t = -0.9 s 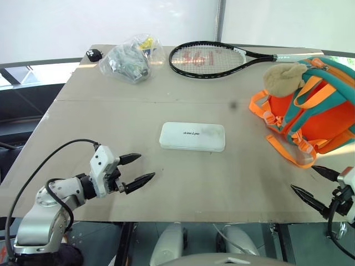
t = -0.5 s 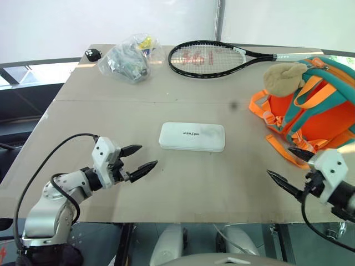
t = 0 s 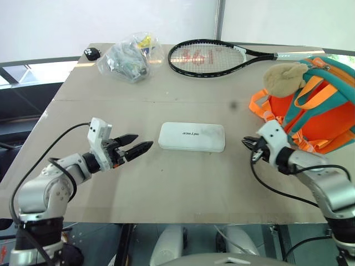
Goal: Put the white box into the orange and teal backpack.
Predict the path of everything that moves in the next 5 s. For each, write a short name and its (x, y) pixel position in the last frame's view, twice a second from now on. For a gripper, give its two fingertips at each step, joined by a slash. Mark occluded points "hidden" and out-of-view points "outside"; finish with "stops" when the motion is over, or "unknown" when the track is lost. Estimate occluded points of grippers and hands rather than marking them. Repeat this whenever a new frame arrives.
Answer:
white box: (192, 137) (191, 137) (187, 134) (183, 127) (183, 117) (186, 108) (177, 94) (167, 83) (163, 90) (167, 92) (184, 108)
orange and teal backpack: (315, 105) (314, 105) (310, 102) (310, 101) (313, 103) (312, 102) (310, 98) (290, 97) (260, 112) (255, 113) (258, 113)
beige plush zipper charm: (283, 79) (281, 78) (276, 76) (275, 76) (280, 78) (279, 77) (275, 61) (253, 60) (223, 103) (230, 115) (230, 115)
left gripper: (154, 142)/(139, 135) (165, 131)/(157, 132) (174, 130)/(166, 132) (177, 133)/(169, 134) (178, 129)/(171, 131) (182, 122)/(174, 124) (175, 110)/(169, 112) (168, 100)/(162, 104) (160, 111)/(154, 112) (159, 113)/(152, 114) (171, 125)/(163, 123)
right gripper: (241, 140)/(243, 137) (229, 136)/(231, 133) (221, 138)/(222, 135) (218, 136)/(219, 133) (250, 146)/(264, 128) (278, 126)/(285, 122) (272, 100)/(275, 100) (245, 91)/(247, 90) (239, 131)/(242, 129) (245, 132)/(248, 130) (246, 133)/(248, 131)

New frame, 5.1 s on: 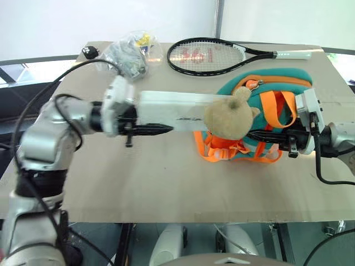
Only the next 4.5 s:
orange and teal backpack: (258, 114) (261, 119) (254, 119) (257, 117) (257, 116) (256, 112) (248, 103) (245, 101) (264, 91) (269, 94)
beige plush zipper charm: (230, 115) (224, 112) (200, 100) (211, 76) (215, 67) (205, 61) (170, 85) (184, 127) (195, 96) (202, 103)
left gripper: (174, 128)/(166, 125) (232, 121)/(225, 120) (246, 99)/(241, 99) (204, 96)/(196, 84) (224, 68)/(217, 74) (212, 64)/(206, 68) (176, 86)/(172, 89) (189, 128)/(186, 129) (199, 100)/(196, 101) (191, 127)/(179, 118)
right gripper: (245, 134)/(248, 132) (236, 142)/(239, 140) (231, 142)/(235, 141) (235, 139)/(239, 138) (234, 139)/(237, 138) (237, 127)/(241, 126) (251, 103)/(254, 101) (267, 99)/(270, 98) (270, 93)/(273, 92) (267, 122)/(286, 108)

